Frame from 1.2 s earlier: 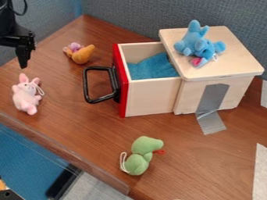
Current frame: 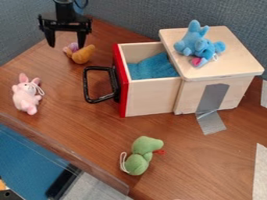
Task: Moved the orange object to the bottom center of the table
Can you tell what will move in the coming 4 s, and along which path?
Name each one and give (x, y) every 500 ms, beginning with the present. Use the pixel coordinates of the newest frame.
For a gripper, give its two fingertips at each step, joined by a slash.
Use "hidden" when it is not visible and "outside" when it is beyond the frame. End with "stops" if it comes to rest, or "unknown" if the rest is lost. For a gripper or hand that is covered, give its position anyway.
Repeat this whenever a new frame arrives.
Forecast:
orange plush toy with purple top: (79, 53) (79, 51) (78, 49) (78, 48) (78, 48) (81, 47) (83, 48) (69, 70) (56, 93)
black robot gripper: (53, 47)/(81, 49) (60, 46)/(78, 47) (67, 46)/(76, 46) (62, 37)/(74, 37) (52, 33)/(78, 31) (63, 49)/(88, 47) (71, 54)/(91, 52) (57, 75)/(79, 76) (42, 97)/(66, 99)

